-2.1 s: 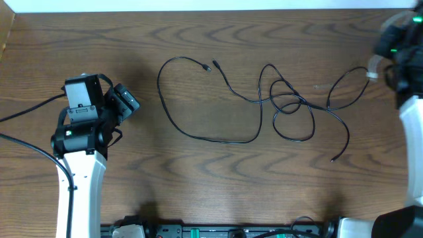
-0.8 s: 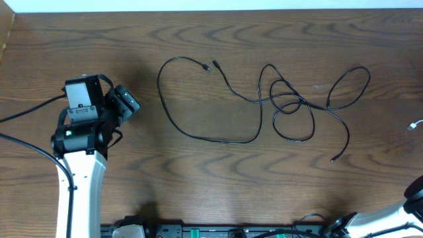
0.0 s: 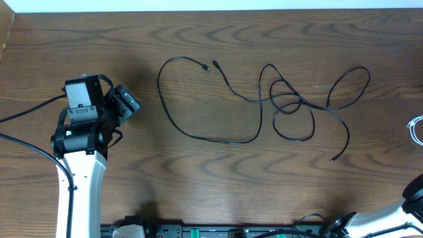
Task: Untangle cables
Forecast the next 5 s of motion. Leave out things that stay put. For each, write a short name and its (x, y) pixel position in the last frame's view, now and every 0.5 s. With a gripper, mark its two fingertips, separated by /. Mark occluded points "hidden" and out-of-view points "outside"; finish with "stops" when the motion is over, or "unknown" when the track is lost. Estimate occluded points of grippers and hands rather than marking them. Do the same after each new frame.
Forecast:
black cable: (238, 104) (238, 104) (238, 104) (235, 104) (231, 104) (225, 100) (213, 88) (209, 94) (209, 95) (211, 96) (191, 90)
black cable: (300, 104) (300, 104) (300, 104) (296, 104) (292, 104) (280, 98) (251, 79) (246, 86) (247, 89) (248, 89) (253, 84)
robot's left gripper: (103, 118)/(129, 96) (105, 119)/(132, 99) (122, 117)/(151, 101) (123, 117)/(151, 101) (123, 117)/(151, 101) (123, 117)/(151, 101) (135, 101)/(162, 88) (188, 84)/(212, 80) (221, 83)/(235, 81) (227, 79)/(234, 79) (184, 66)/(184, 65)
robot's right gripper: outside (352, 70)/(370, 76) (282, 91)/(298, 84) (264, 109)/(275, 102) (275, 110)/(275, 110) (250, 51)/(250, 51) (246, 47)/(246, 47) (242, 64)/(242, 64) (243, 65)/(243, 65) (245, 64)/(245, 64) (298, 58)/(298, 58)

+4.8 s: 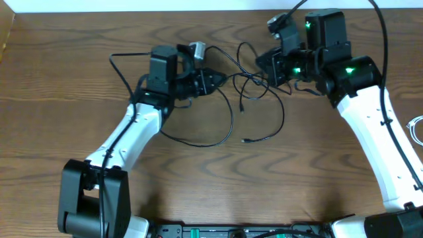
black cable: (213, 96) (165, 83) (156, 89) (160, 87) (166, 84) (168, 85) (178, 89) (192, 96) (194, 100) (191, 111) (185, 124)
black cable: (250, 89) (256, 79) (197, 83) (197, 84) (197, 88) (197, 92) (206, 91) (223, 87) (230, 87) (229, 97) (226, 109)
robot's left gripper: (222, 76)/(223, 76) (136, 60)/(136, 59) (130, 60)/(130, 60) (145, 55)/(145, 55) (151, 51)/(151, 51) (152, 53)/(152, 53) (165, 57)/(166, 57) (218, 77)/(218, 78) (210, 83)/(211, 83) (196, 94)/(197, 94) (179, 118)/(180, 118)
robot's right gripper: (261, 61)/(261, 61) (338, 61)/(338, 61) (322, 60)/(328, 61) (232, 76)/(241, 72) (185, 81)/(199, 68) (191, 67)/(193, 66) (189, 75)/(189, 75) (210, 41)/(210, 41) (218, 40)/(218, 40) (219, 68)/(219, 68) (236, 74)/(243, 69)

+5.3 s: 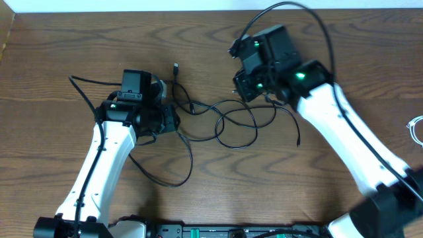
robot's left gripper: (168, 123)/(179, 120) (157, 123)/(173, 120) (157, 123)/(173, 120) (127, 125)/(141, 117) (124, 126)/(137, 117) (124, 126)/(137, 117) (124, 126)/(137, 117) (127, 123)/(140, 114) (162, 104)/(173, 98) (167, 107)/(178, 102) (171, 110)/(178, 107)
robot's right gripper: (234, 81)/(235, 81) (199, 110)/(203, 106) (197, 110)/(202, 103) (198, 104)/(200, 101) (198, 108)/(202, 102) (201, 107)/(205, 102) (204, 105)/(206, 103) (207, 105)/(207, 105) (205, 98)/(205, 98) stops

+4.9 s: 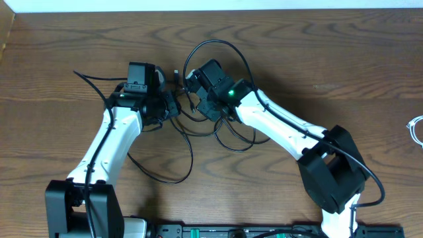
black cable: (184, 130) (185, 123) (188, 112) (192, 110) (191, 111) (189, 112) (189, 112) (189, 112) (189, 112) (189, 111) (210, 93)
black cable: (226, 122) (225, 118) (223, 113) (219, 106) (216, 109) (213, 111) stops
robot's left gripper: (169, 110)/(179, 106) (174, 108)/(175, 108) (159, 107)/(160, 106) (157, 112)/(158, 112) (157, 119)/(158, 118) (154, 129)/(155, 128) stops
robot's right gripper: (207, 102)/(207, 102) (207, 100)/(207, 100) (239, 81)/(239, 81) (309, 67)/(310, 67) (226, 83)/(236, 78) (187, 109)/(196, 102) (182, 110)/(190, 105) (183, 107)/(190, 103) (186, 105)/(187, 104) (191, 87)/(191, 87) (286, 49)/(286, 49)

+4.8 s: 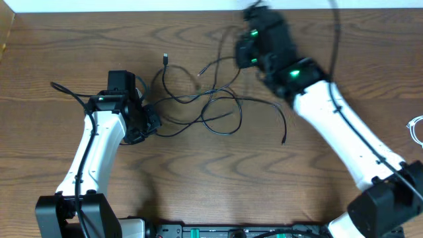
black cable: (204, 83) (219, 108) (219, 108) (219, 108) (219, 108) (219, 108) (219, 107) (218, 97) (219, 97) (221, 104) (221, 107)
robot's left gripper: (153, 129)/(154, 129) (153, 129)/(154, 129) (151, 129)/(152, 129) (143, 129)/(144, 129) stops
robot's right gripper: (245, 39)/(245, 39) (325, 59)/(326, 59) (235, 84)/(247, 78) (186, 124)/(196, 112) (170, 129)/(180, 117) (175, 126)/(180, 121) (180, 127)/(180, 127) (190, 105)/(190, 105) (281, 37)/(281, 37) (229, 94)/(239, 86) (209, 135)/(217, 123)

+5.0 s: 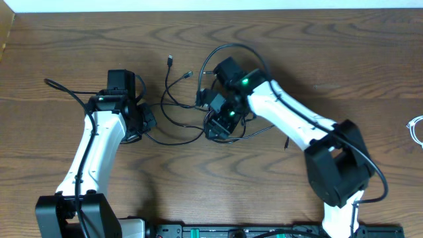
black cable: (221, 107) (221, 107) (233, 96) (251, 80) (266, 73) (270, 84) (275, 95) (278, 100) stops
black cable: (210, 114) (210, 114) (210, 113) (211, 112) (207, 111) (193, 109) (179, 107) (175, 99) (180, 96) (185, 100) (186, 102)
robot's left gripper: (143, 127)/(144, 127) (143, 127)/(144, 127) (143, 127)/(144, 127) (143, 127)/(144, 127) (143, 127)/(144, 126) (123, 69)/(124, 68) (146, 62)/(147, 62) (169, 32)/(170, 32) (177, 16)/(178, 16) (174, 6)/(175, 8) outside/(167, 0)
robot's right gripper: (208, 137)/(217, 124) (206, 144)/(213, 133) (214, 131)/(214, 131) (243, 70)/(243, 70) (336, 31)/(336, 31) (348, 34)/(353, 35) (254, 66)/(273, 61) (201, 94)/(219, 82) (191, 96)/(207, 83) (183, 97)/(200, 82) (178, 100)/(192, 83)

